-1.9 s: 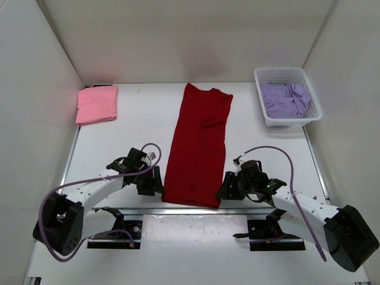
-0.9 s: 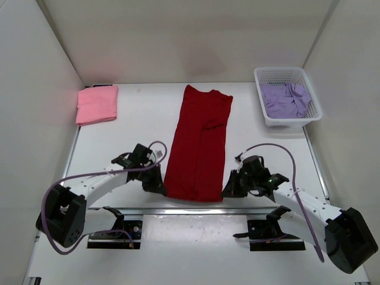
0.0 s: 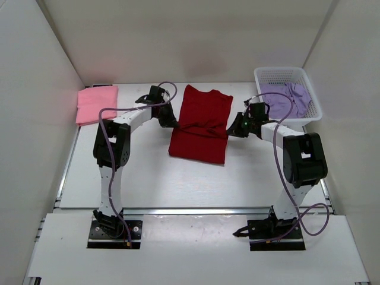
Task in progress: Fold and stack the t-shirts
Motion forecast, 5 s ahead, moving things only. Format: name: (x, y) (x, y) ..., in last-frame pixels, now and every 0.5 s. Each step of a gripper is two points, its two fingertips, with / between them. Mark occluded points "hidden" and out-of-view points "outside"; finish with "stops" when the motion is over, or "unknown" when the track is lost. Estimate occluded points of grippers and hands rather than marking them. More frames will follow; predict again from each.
red t-shirt: (201, 125) (201, 125) (201, 124) (200, 129) (198, 132) (198, 132) (198, 133) (196, 135) (196, 132) (196, 129) (194, 127)
robot's left gripper: (179, 126)/(179, 126) (175, 126)/(182, 122) (181, 135)/(184, 133) (179, 157)/(181, 155) (167, 152)/(172, 149) (167, 166)/(175, 160) (171, 166)/(174, 164) (171, 170)/(172, 169) (165, 167)/(166, 166) (170, 116)/(170, 116) (158, 114)/(170, 105)
robot's right gripper: (227, 132)/(227, 132) (227, 128)/(230, 129) (201, 132)/(201, 132) (200, 131)/(200, 131) (209, 126)/(209, 126) (222, 162)/(222, 162) (223, 163)/(228, 164) (222, 170)/(222, 170) (224, 170)/(224, 170) (222, 110)/(222, 110) (218, 106)/(223, 107)

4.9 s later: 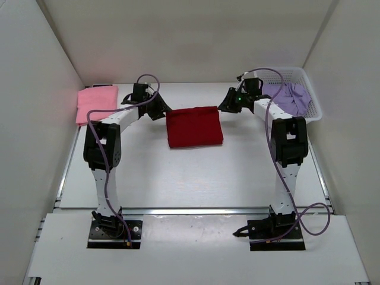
red t-shirt: (194, 127) (194, 127) (201, 124) (201, 108) (108, 101) (98, 102) stops
purple t-shirt: (285, 101) (285, 101) (285, 101) (285, 101) (285, 101) (285, 101) (285, 101) (281, 101) (257, 88) (232, 76) (207, 126)
robot's left gripper: (164, 115)/(172, 110) (157, 128)/(169, 119) (177, 132)/(181, 130) (187, 96)/(187, 96) (96, 113)/(101, 97) (135, 119)/(143, 105) (205, 147)/(220, 148) (185, 161)/(200, 160) (185, 159)/(199, 158) (175, 153)/(186, 147) (151, 146)/(160, 137)
robot's right gripper: (219, 108)/(221, 109) (217, 111)/(221, 112) (214, 127)/(218, 128) (219, 144)/(222, 145) (216, 148)/(219, 149) (220, 128)/(220, 128) (285, 83)/(294, 87) (278, 103)/(284, 104) (283, 90)/(283, 90) (255, 29)/(255, 29) (229, 85)/(230, 85)

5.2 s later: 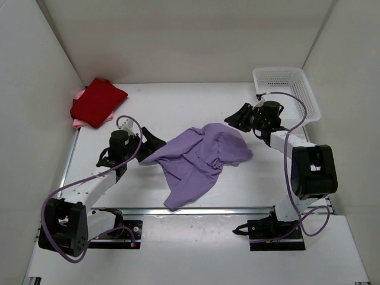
purple t-shirt: (197, 159) (197, 159) (197, 159) (197, 159) (195, 153) (173, 109) (178, 114) (186, 134) (188, 130) stops
robot's left gripper: (153, 151)/(165, 142) (148, 166)/(163, 159) (146, 162)/(154, 156) (151, 157)/(151, 157) (155, 132)/(156, 132) (120, 81)/(120, 81) (96, 57)/(97, 56) (132, 106)/(133, 106) (133, 109)/(140, 105) (136, 154)/(142, 149) (137, 165)/(143, 160)
robot's right gripper: (225, 119)/(228, 121) (215, 143)/(217, 143) (199, 153)/(207, 151) (203, 149)/(203, 149) (208, 124)/(208, 124) (231, 83)/(231, 83) (263, 56)/(263, 56) (226, 66)/(226, 66) (234, 74)/(234, 74) (242, 149)/(249, 152) (251, 155)/(256, 158)

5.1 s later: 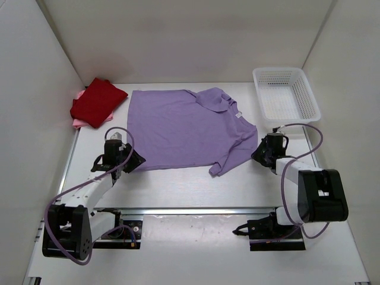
purple t-shirt: (189, 129) (188, 134) (188, 136) (189, 137) (189, 137) (189, 137) (191, 134) (192, 133) (192, 134) (189, 114) (192, 104)
robot's left gripper: (139, 164)/(145, 159) (142, 162)/(147, 158) (140, 157)/(145, 152) (132, 155)/(136, 151) (119, 174)/(124, 166) (124, 169)/(125, 168) (125, 136)/(125, 136) (136, 137)/(136, 137) (142, 139)/(142, 139) (146, 90)/(146, 90) (98, 49)/(98, 49)
robot's right gripper: (252, 154)/(253, 154) (250, 153)/(250, 153) (241, 143)/(241, 143) (235, 134)/(242, 137) (236, 166)/(239, 167) (234, 168)/(237, 169) (253, 166)/(258, 169) (254, 167)/(259, 170) (255, 168)/(255, 168) (263, 115)/(263, 115) (284, 35)/(284, 35)

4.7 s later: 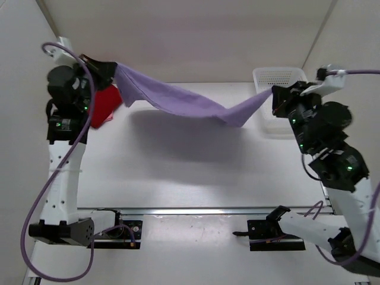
purple t-shirt: (187, 100) (193, 105) (188, 101) (191, 71) (186, 119) (185, 130) (185, 128) (185, 130) (185, 129) (185, 125) (185, 120)
robot's left gripper: (114, 63)/(114, 63) (115, 67)/(115, 67) (128, 63)/(128, 63) (94, 41)/(94, 41) (114, 141)/(114, 141) (120, 164)/(120, 164) (119, 144)/(119, 144) (122, 166)/(122, 166) (123, 162)/(123, 162) (118, 140)/(118, 140) (118, 141)/(118, 141)
robot's right gripper: (272, 86)/(272, 86) (285, 38)/(285, 38) (258, 40)/(258, 40) (292, 23)/(292, 23) (256, 159)/(256, 159) (250, 175)/(250, 175) (248, 133)/(248, 133) (249, 170)/(249, 170) (249, 172)/(249, 172) (246, 120)/(246, 120) (243, 107)/(243, 107)

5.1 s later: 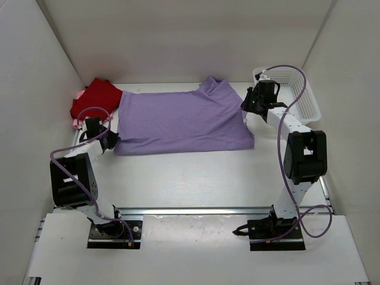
purple t-shirt: (185, 119) (185, 119) (185, 119) (185, 119) (186, 121) (191, 136) (191, 139) stops
robot's left gripper: (118, 138)/(118, 138) (116, 140)/(120, 133) (120, 158)/(123, 150) (123, 153)/(124, 151) (123, 154)/(123, 154) (121, 168)/(121, 168) (114, 166)/(126, 154) (151, 155)/(161, 152) stops
robot's right gripper: (242, 105)/(242, 105) (241, 103)/(243, 104) (246, 129)/(248, 130) (252, 143)/(255, 145) (254, 150)/(254, 150) (259, 168)/(259, 168) (258, 161)/(260, 162) (219, 136)/(223, 135) (225, 145)/(227, 145) (230, 139)/(230, 139) (217, 124)/(222, 124)

